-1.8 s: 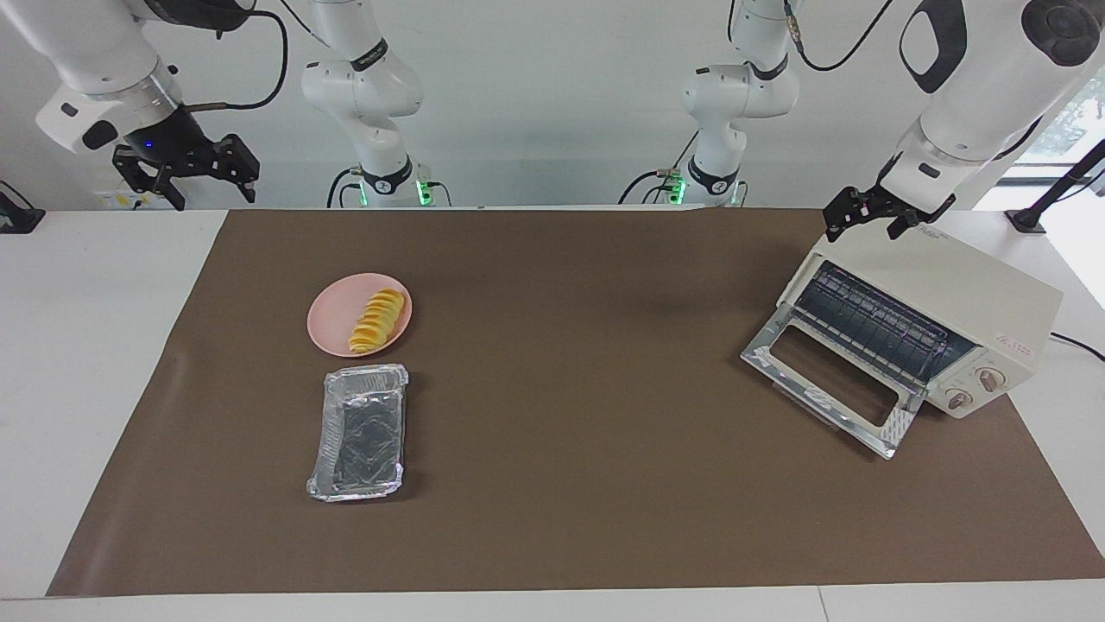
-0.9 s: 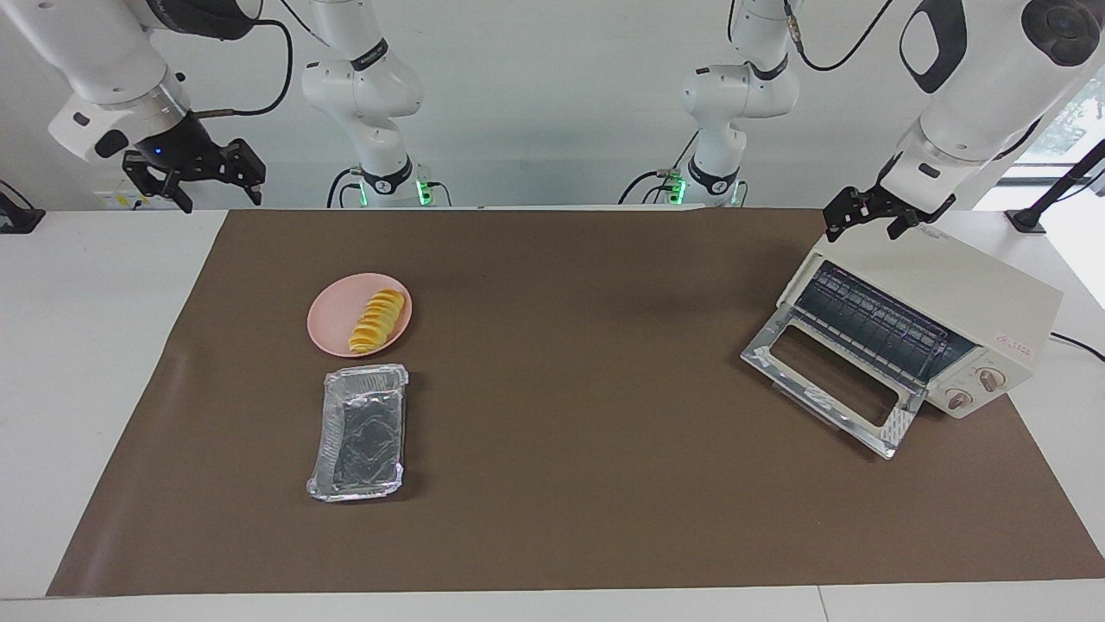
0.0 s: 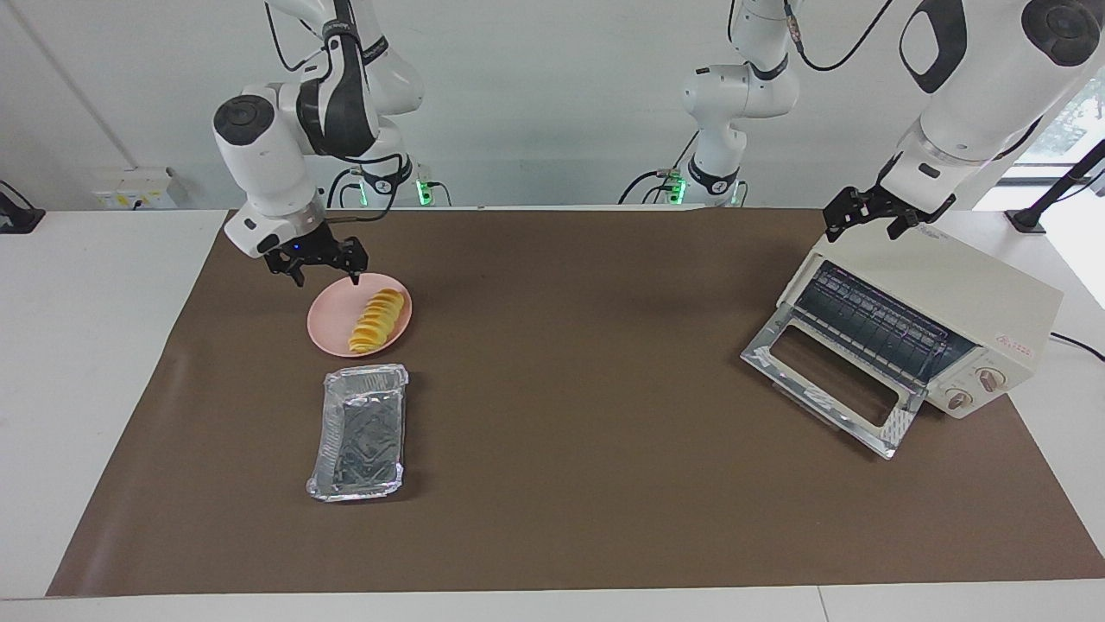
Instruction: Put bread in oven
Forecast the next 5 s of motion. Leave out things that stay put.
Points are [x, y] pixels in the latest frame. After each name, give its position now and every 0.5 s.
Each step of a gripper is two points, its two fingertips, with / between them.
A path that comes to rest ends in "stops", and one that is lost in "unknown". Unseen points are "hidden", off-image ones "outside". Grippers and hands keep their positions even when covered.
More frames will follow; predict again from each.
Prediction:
yellow ridged bread: [376, 320] [376, 320] [376, 320] [373, 322] [368, 325] [354, 327] [332, 347] [338, 408] [360, 438] [374, 441] [380, 439]
robot's right gripper: [302, 282]/[353, 281] [344, 316]/[391, 315] [346, 320]/[392, 319] [354, 322]/[388, 321] [365, 325]/[373, 325] [353, 318]/[358, 318] [325, 340]/[330, 340] [329, 408]/[336, 407] [354, 441]/[360, 439] [360, 442]/[369, 439] [326, 428]/[375, 410]

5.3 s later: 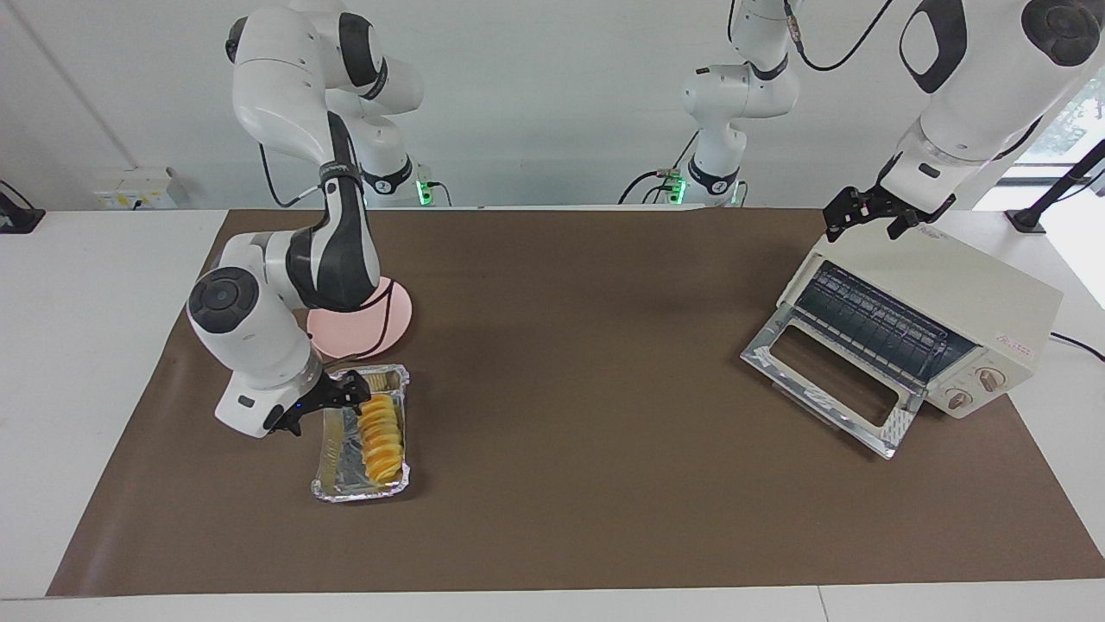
yellow ridged bread: [380, 439] [380, 439] [379, 438] [370, 433] [388, 419] [463, 393] [565, 375] [594, 378] stops
aluminium foil tray: [363, 434] [363, 434] [362, 433] [358, 431] [380, 415] [456, 389] [562, 370] [590, 373] stops
robot's right gripper: [298, 430]/[355, 412] [278, 446]/[334, 428] [298, 449]/[330, 439] [316, 444]/[317, 443] [325, 422]/[325, 422] [421, 387]/[421, 386] [522, 368]/[523, 368] [554, 373]/[555, 373] [541, 369]/[563, 369] [499, 359]/[549, 363] [371, 357]/[425, 360]

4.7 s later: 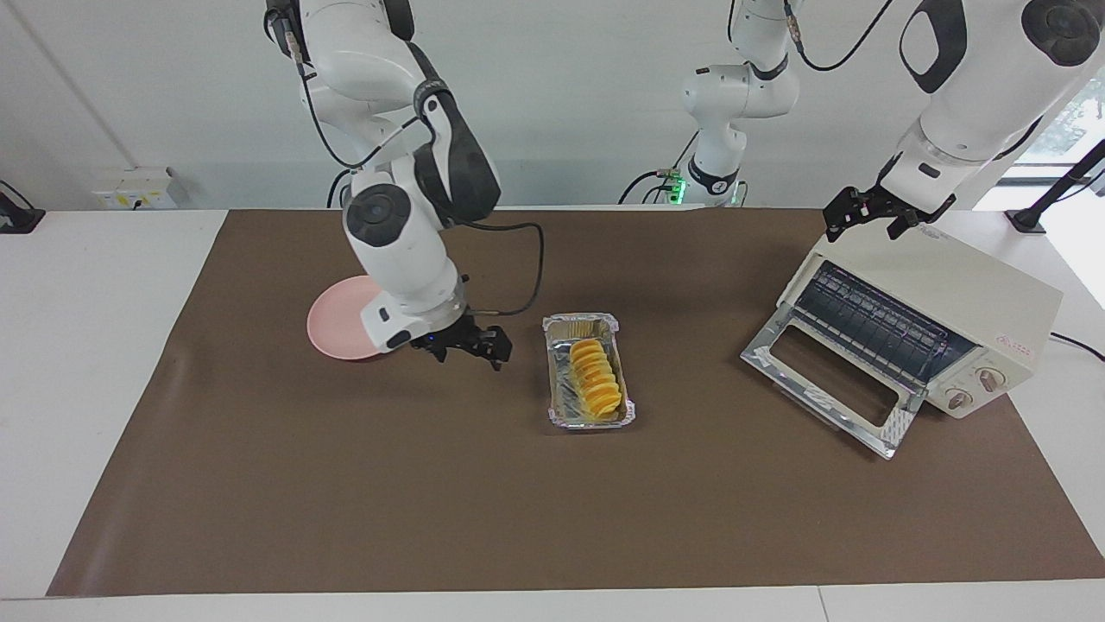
yellow ridged bread: [594, 378] [594, 378] [594, 378] [594, 378] [594, 378] [594, 378] [594, 378] [594, 378] [594, 378] [643, 383] [771, 392]
aluminium foil tray: [589, 371] [589, 371] [589, 371] [589, 371] [589, 371] [589, 371] [589, 371] [589, 371] [589, 371] [639, 377] [764, 390]
robot's left gripper: [835, 237]/[892, 234] [835, 237]/[892, 234] [835, 237]/[892, 234] [786, 232]/[845, 234] [627, 251]/[684, 254] [570, 349]/[621, 346] [529, 365]/[578, 362] [529, 368]/[570, 365] [549, 373]/[559, 372] [598, 378]/[599, 378] [715, 396]/[716, 395]
robot's right gripper: [449, 359]/[500, 367] [292, 352]/[349, 351] [199, 298]/[261, 291] [168, 224]/[233, 218] [163, 215]/[228, 211] stops

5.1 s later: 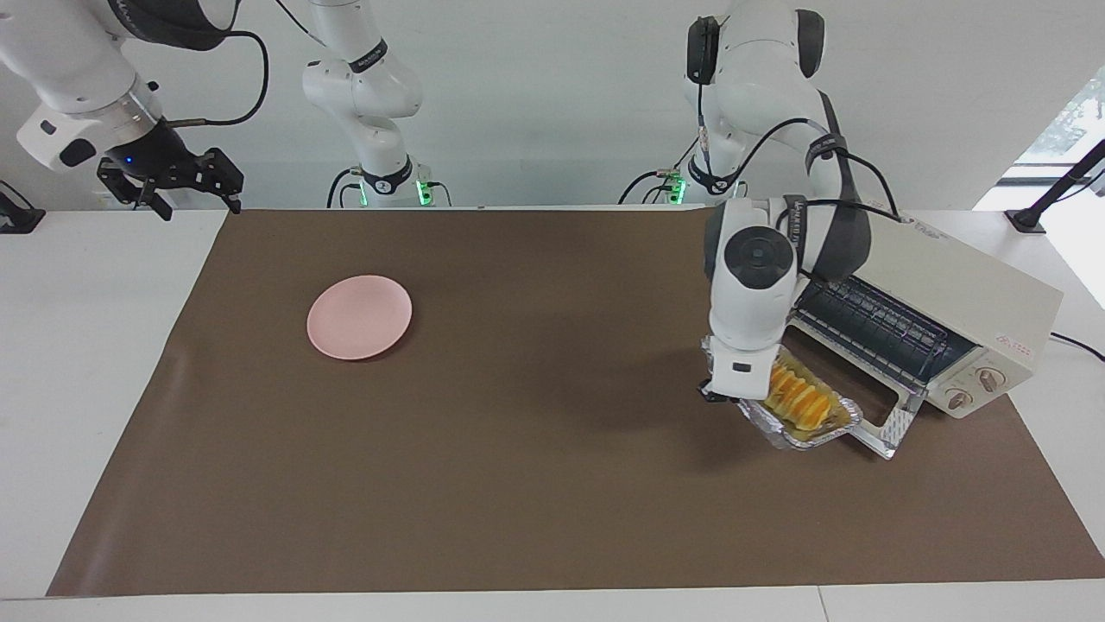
yellow ridged bread: [791, 394] [862, 363] [874, 346] [884, 330] [882, 322] stops
aluminium foil tray: [782, 392] [855, 363] [868, 347] [879, 330] stops
robot's left gripper: [734, 398]/[734, 397] [817, 383]/[818, 383] [832, 367]/[833, 366] [854, 355]/[854, 355] [849, 343]/[850, 343] [843, 337]/[844, 336] [847, 355]/[857, 342] [844, 367]/[885, 337] [851, 354]/[896, 328] [884, 230]/[942, 223] [839, 213]/[900, 214]
robot's right gripper: [169, 214]/[233, 209] [185, 218]/[250, 210] stops

